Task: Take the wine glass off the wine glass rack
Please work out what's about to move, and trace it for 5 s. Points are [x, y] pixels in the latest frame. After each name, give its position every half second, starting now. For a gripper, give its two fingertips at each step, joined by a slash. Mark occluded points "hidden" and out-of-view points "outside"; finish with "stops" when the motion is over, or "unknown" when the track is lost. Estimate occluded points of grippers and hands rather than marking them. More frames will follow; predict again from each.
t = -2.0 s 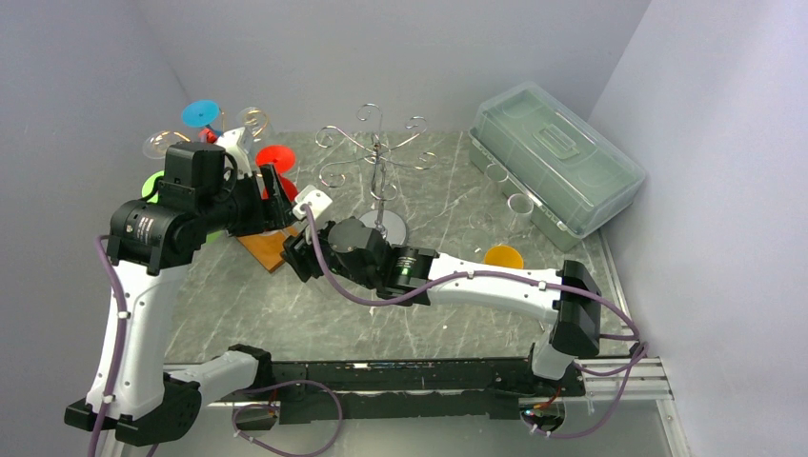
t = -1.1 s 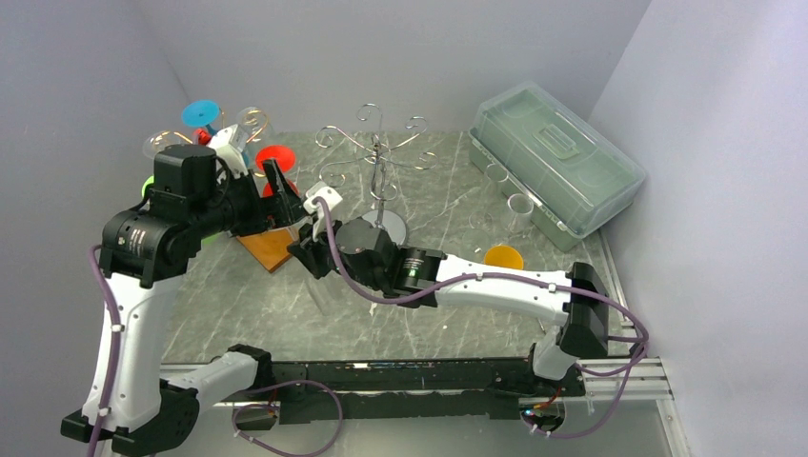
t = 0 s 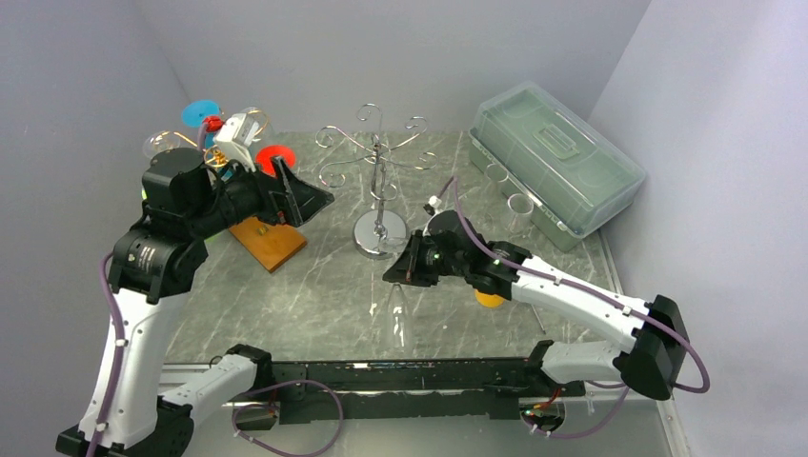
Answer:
clear wine glass: [399, 307] [411, 289] [409, 269] [403, 257] [403, 252] [403, 250] [401, 249] [395, 244] [398, 250] [409, 261] [439, 280]
robot's left gripper: [302, 190]/[332, 196] [350, 211]/[383, 233] [362, 243]/[389, 265] [364, 252]/[388, 270] [373, 255]/[395, 271] [378, 255]/[394, 264] [383, 255]/[385, 256] [369, 250]/[369, 250] [362, 248]/[362, 248] [388, 264]/[388, 264] [424, 279]/[424, 279]
robot's right gripper: [386, 277]/[387, 278] [405, 262]/[406, 264] [412, 247]/[413, 249] [408, 240]/[409, 242] [407, 236]/[407, 238] [405, 234]/[406, 236] [405, 234]/[406, 236] [399, 230]/[407, 249] [409, 233]/[430, 259] [453, 218]/[480, 239] [474, 160]/[514, 174]

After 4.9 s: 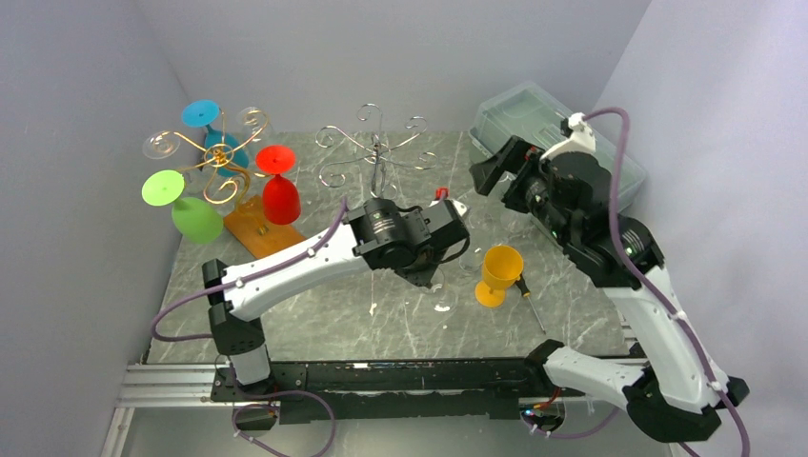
clear wine glass: [436, 278] [450, 289] stops
robot's left gripper: [421, 277]/[421, 277] [439, 286]/[439, 286] [443, 282]/[450, 287] [442, 276]/[459, 288] [439, 268]/[458, 280] [433, 258]/[456, 273] [414, 222]/[443, 240] [295, 149]/[333, 154] [240, 148]/[285, 145] [248, 150]/[293, 148] [259, 156]/[300, 157]
robot's right gripper: [474, 166]/[512, 180] [508, 139]/[542, 160] [511, 139]/[543, 161] [511, 141]/[543, 163] [512, 142]/[544, 164] [512, 143]/[544, 164] [512, 143]/[544, 165] [509, 145]/[540, 165] [499, 153]/[531, 172] stops

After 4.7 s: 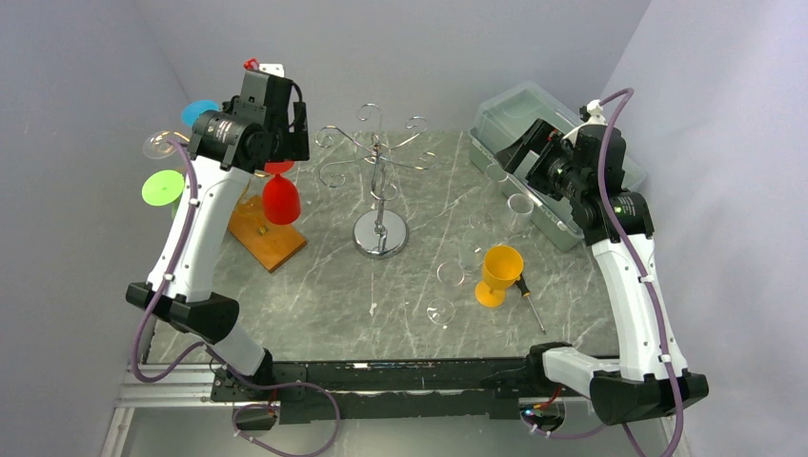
red wine glass: [279, 188] [282, 191] [282, 191] [279, 191] [272, 191] [265, 185] [275, 182] [289, 179] [300, 183] [301, 201] [307, 237]
robot's left gripper: [251, 152]/[295, 151] [260, 157]/[300, 158] [260, 159]/[297, 160] [259, 159]/[294, 160] [249, 159]/[286, 159] [238, 155]/[275, 155] [239, 144]/[275, 143] [258, 138]/[293, 139] [280, 146]/[315, 149] [275, 163]/[312, 166] [279, 201]/[315, 202]
robot's right gripper: [498, 155]/[530, 174] [498, 155]/[529, 174] [496, 156]/[528, 175] [495, 157]/[526, 175] [491, 158]/[523, 175] [489, 158]/[521, 175] [488, 158]/[520, 175] [488, 158]/[520, 175] [485, 159]/[517, 176] [472, 163]/[506, 177] [455, 184]/[490, 194]

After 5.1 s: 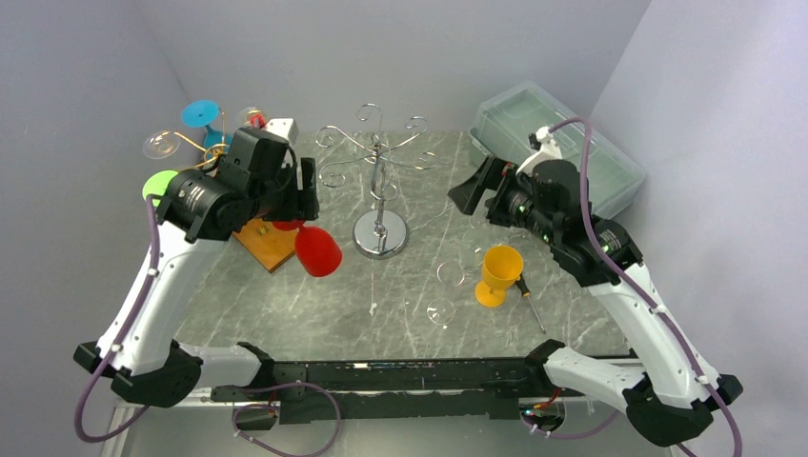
red wine glass: [309, 241] [344, 256] [368, 237] [386, 228] [400, 226] [415, 238] [412, 257] [402, 276] [395, 293] [394, 298] [393, 303]
robot's left gripper: [281, 207]/[317, 207] [306, 229]/[335, 221] [317, 209]/[339, 195] [331, 203]/[346, 189] [335, 203]/[350, 188] [303, 198]/[331, 187] [279, 187]/[318, 179] [271, 179]/[314, 172] [251, 169]/[298, 163] [238, 172]/[287, 166] [238, 173]/[287, 167]
robot's right gripper: [451, 191]/[485, 201] [396, 245]/[426, 247] [396, 232]/[417, 235] [398, 228]/[402, 230] [408, 224]/[408, 224] [423, 233]/[423, 233] [410, 264]/[410, 264] [389, 289]/[390, 289] [383, 302]/[384, 301] [381, 311]/[382, 310] [374, 315]/[389, 304]

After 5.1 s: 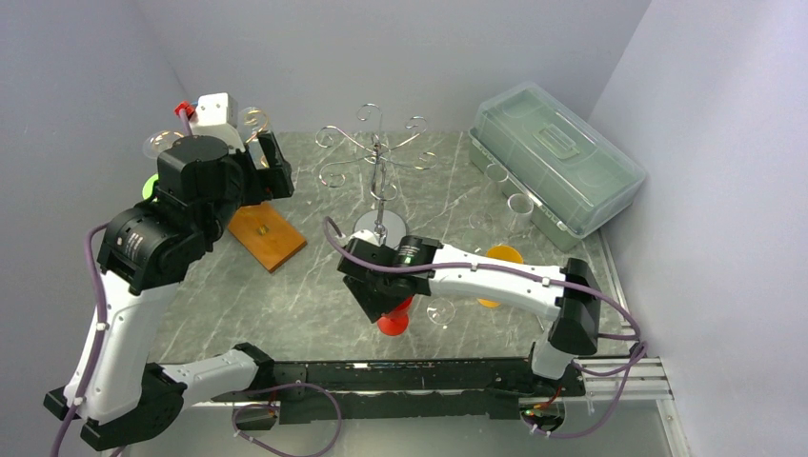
robot's left gripper: [239, 171]/[288, 166] [227, 152]/[279, 145] [217, 121]/[262, 109] [227, 119]/[266, 106] [233, 120]/[267, 106] [236, 120]/[267, 107] [242, 119]/[265, 109] [244, 118]/[266, 108] stops
robot's right gripper: [372, 314]/[391, 301] [368, 276]/[404, 255] [411, 201]/[451, 195] stops

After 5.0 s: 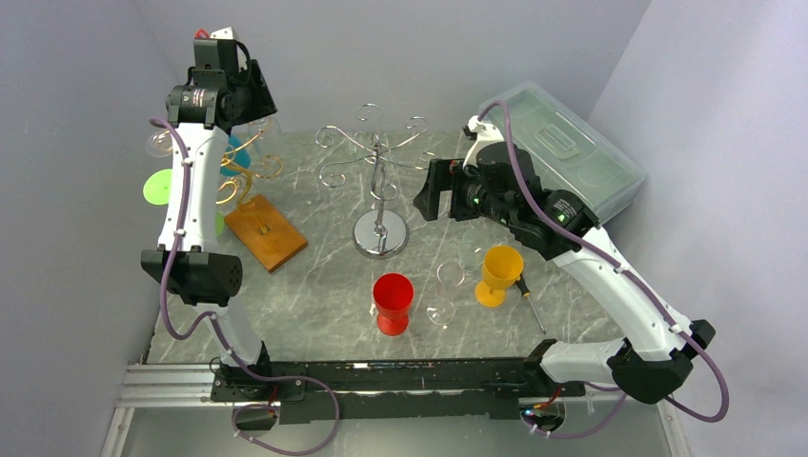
clear wine glass: [266, 129] [268, 128] [269, 130] [264, 137] [255, 140] [251, 139] [251, 134] [251, 130] [258, 121] [273, 113] [288, 111]
robot's left gripper: [249, 115]/[272, 108] [248, 111]/[272, 104] [253, 114]/[277, 108] [247, 122]/[271, 115] [239, 126]/[263, 119] [233, 128]/[257, 120] [230, 121]/[255, 112] [232, 113]/[256, 105] [235, 105]/[259, 97] [254, 98]/[277, 91] [268, 92]/[292, 87]

